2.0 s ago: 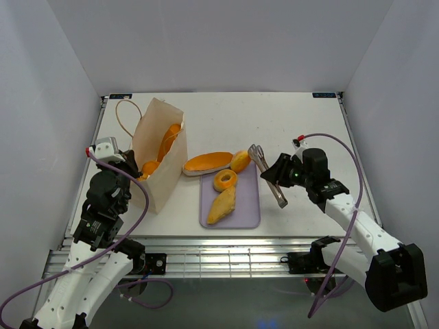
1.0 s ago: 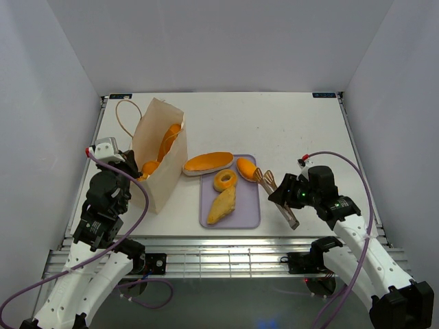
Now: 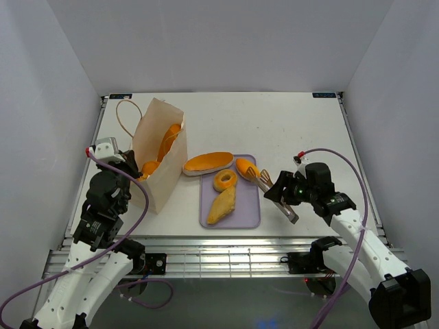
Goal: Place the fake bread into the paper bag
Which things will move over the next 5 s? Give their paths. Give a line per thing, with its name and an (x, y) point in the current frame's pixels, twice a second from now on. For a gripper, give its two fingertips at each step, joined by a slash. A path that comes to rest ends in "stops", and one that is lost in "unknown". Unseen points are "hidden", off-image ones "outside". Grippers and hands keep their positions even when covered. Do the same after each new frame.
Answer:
small oval orange bread roll: (248, 169) (248, 169) (248, 169) (248, 168) (247, 162) (246, 146) (237, 107) (183, 101) (162, 138) (148, 171) (146, 171)
metal tongs: (274, 195) (273, 195) (272, 195) (272, 195) (272, 188) (274, 176) (270, 142) (227, 130) (206, 138) (204, 137) (247, 128)
robot's right gripper: (265, 194)/(275, 196) (263, 194)/(273, 195) (264, 195)/(274, 197) (265, 196)/(272, 197) (266, 189)/(273, 189) (268, 178)/(274, 178) (265, 143)/(272, 141) (222, 129)/(228, 125) (198, 148)/(207, 140) (198, 145)/(208, 137) (238, 128)/(250, 125)

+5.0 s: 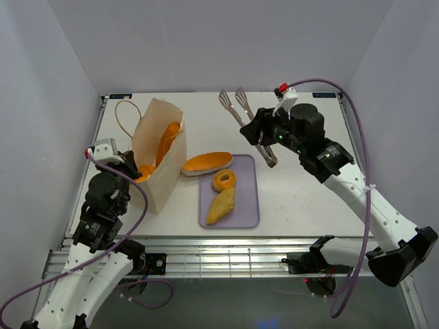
long orange and white bread: (206, 163) (206, 163) (206, 163) (206, 163) (206, 163) (206, 163) (207, 161) (210, 150) (215, 137) (214, 104) (160, 95)
metal tongs: (249, 127) (245, 158) (231, 173) (219, 182) (215, 185) (212, 184) (213, 183) (215, 171) (220, 159) (230, 135) (188, 125)
robot's right gripper: (240, 130)/(253, 127) (239, 160)/(251, 155) (229, 179)/(241, 169) (217, 190)/(226, 175) (210, 194)/(217, 179) (206, 190)/(212, 175) (209, 185)/(213, 176) (210, 176)/(214, 169) (221, 163)/(227, 157) (228, 134)/(236, 128) (182, 125)/(189, 118)

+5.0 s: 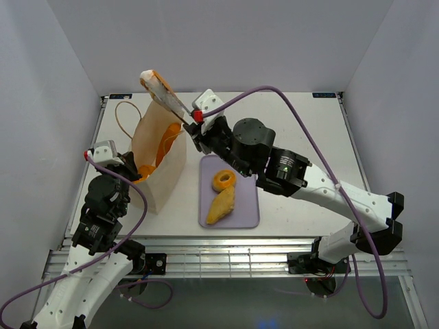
long orange and white bread: (162, 92) (141, 125) (144, 151) (150, 164) (150, 168) stops
metal tongs: (190, 123) (175, 144) (173, 152) (183, 148) (232, 124) (269, 151) (273, 169) (271, 176) (269, 180) stops
robot's left gripper: (130, 152)/(130, 152) (130, 152)/(130, 152) (130, 152)/(130, 152) (130, 152)/(130, 152) (130, 151)/(130, 151) (130, 151)/(130, 151) (130, 151)/(130, 151) (130, 151)/(130, 151) (130, 151)/(130, 151) (132, 150)/(132, 150) (112, 142)/(132, 137)
robot's right gripper: (185, 123)/(192, 116) (169, 152)/(175, 144) (166, 164)/(176, 152) (168, 158)/(180, 145) (222, 120)/(237, 113) (266, 155)/(279, 154) (265, 170)/(277, 169) (265, 176)/(278, 175) (263, 180)/(279, 180) (260, 176)/(280, 176) (257, 165)/(277, 163)

